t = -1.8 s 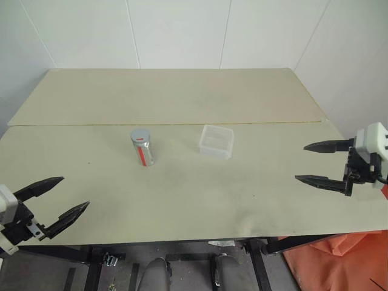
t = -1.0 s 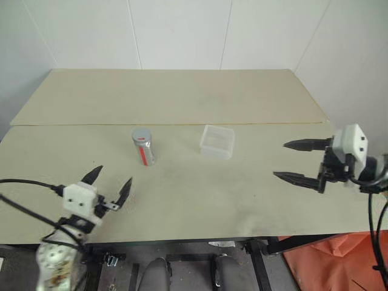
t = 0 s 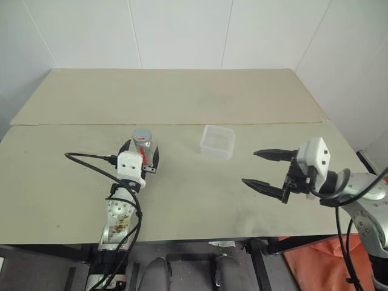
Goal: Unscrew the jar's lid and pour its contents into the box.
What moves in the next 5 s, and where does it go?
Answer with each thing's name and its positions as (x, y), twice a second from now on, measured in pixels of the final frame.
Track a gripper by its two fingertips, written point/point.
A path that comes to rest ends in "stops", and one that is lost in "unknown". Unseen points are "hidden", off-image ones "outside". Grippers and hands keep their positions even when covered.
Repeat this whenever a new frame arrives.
silver jar with red stripe: (144, 150) (144, 150) (144, 146) (169, 150) (189, 156) (196, 160) (198, 165) (203, 169) (208, 170) (209, 168) (204, 163)
gray round lid: (142, 135) (142, 135) (142, 131) (166, 135) (188, 141) (195, 144) (198, 150) (203, 154) (209, 154) (210, 153) (207, 148)
left gripper: (131, 139)/(158, 145) (131, 141)/(156, 145) (134, 139)/(152, 139) (158, 144)/(176, 147) (179, 149)/(199, 154) (186, 152)/(206, 158) (188, 155)/(208, 165) (194, 157)/(215, 169) (199, 157)/(221, 169) (200, 156)/(221, 167) (196, 151)/(216, 161)
right gripper: (253, 153)/(241, 179) (261, 152)/(247, 177) (263, 150)/(249, 176) (223, 132)/(204, 153) (200, 126)/(179, 146) (196, 131)/(179, 146) (194, 137)/(183, 154) (193, 143)/(195, 163) (193, 141)/(204, 166) (214, 127)/(216, 159) (219, 127)/(199, 150)

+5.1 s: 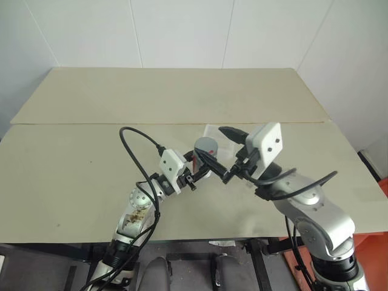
silver jar with red stripe: (203, 162) (205, 160) (204, 162) (206, 166) (203, 169) (211, 172) stops
gray round lid: (206, 147) (208, 145) (206, 147) (207, 151) (203, 155) (212, 157) stops
left gripper: (195, 150)/(215, 159) (197, 148)/(217, 157) (196, 150)/(216, 160) (197, 154)/(218, 165) (194, 157)/(215, 169) (202, 159)/(223, 171) stops
right gripper: (218, 128)/(194, 149) (215, 133)/(194, 150) (206, 138)/(193, 153) (201, 142)/(200, 162) (193, 146)/(201, 168) (210, 141)/(219, 169) (224, 138)/(230, 172) (206, 135)/(200, 166) (210, 135)/(203, 165) (234, 133)/(226, 161) (226, 138)/(223, 171)

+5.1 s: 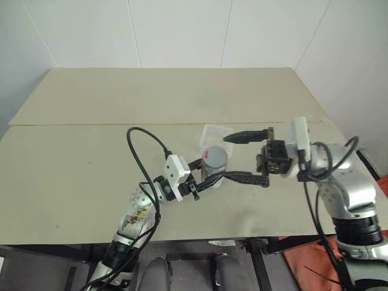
silver jar with red stripe: (213, 172) (213, 172) (213, 172) (214, 173) (214, 172) (213, 172) (216, 173) (206, 163) (200, 141) (194, 107) (207, 98)
gray round lid: (215, 157) (215, 157) (215, 156) (216, 158) (216, 158) (216, 157) (234, 133) (259, 168) (265, 175) (265, 175) (268, 177)
left gripper: (205, 158)/(226, 171) (205, 158)/(226, 171) (205, 158)/(226, 171) (206, 159)/(227, 172) (206, 159)/(227, 172) (205, 158)/(226, 172) (208, 162)/(228, 176) (198, 153)/(218, 166) (196, 137)/(208, 138) (197, 112)/(195, 97) (210, 103)/(213, 87)
right gripper: (222, 139)/(221, 173) (209, 136)/(202, 167) (222, 137)/(217, 169) (220, 142)/(217, 174) (214, 144)/(212, 173) (211, 145)/(210, 169) (230, 122)/(224, 142) (256, 161)/(248, 171) (261, 161)/(248, 174) (258, 146)/(241, 166) (266, 148)/(248, 167)

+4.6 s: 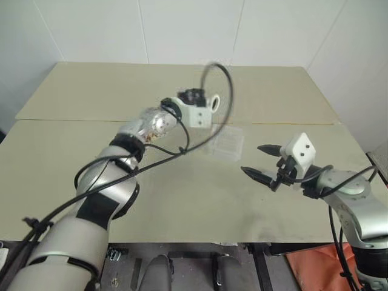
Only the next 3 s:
silver jar with red stripe: (199, 104) (210, 97) (212, 92) (187, 103) (182, 137) (179, 140) (176, 144)
gray round lid: (265, 175) (269, 177) (272, 179) (270, 177) (269, 176) (267, 176) (265, 175)
small brown piece: hidden hidden (238, 148) (234, 148) (233, 147) (231, 147) (229, 147)
left gripper: (202, 109)/(201, 90) (212, 102)/(216, 87) (212, 96)/(222, 86) (180, 99)/(196, 102) (172, 133)/(191, 135) (165, 142)/(185, 148) (158, 151)/(180, 161)
right gripper: (256, 147)/(241, 167) (269, 148)/(250, 167) (277, 148)/(255, 166) (268, 148)/(248, 165) (261, 151)/(243, 169) (260, 154)/(243, 173) (259, 156)/(243, 176)

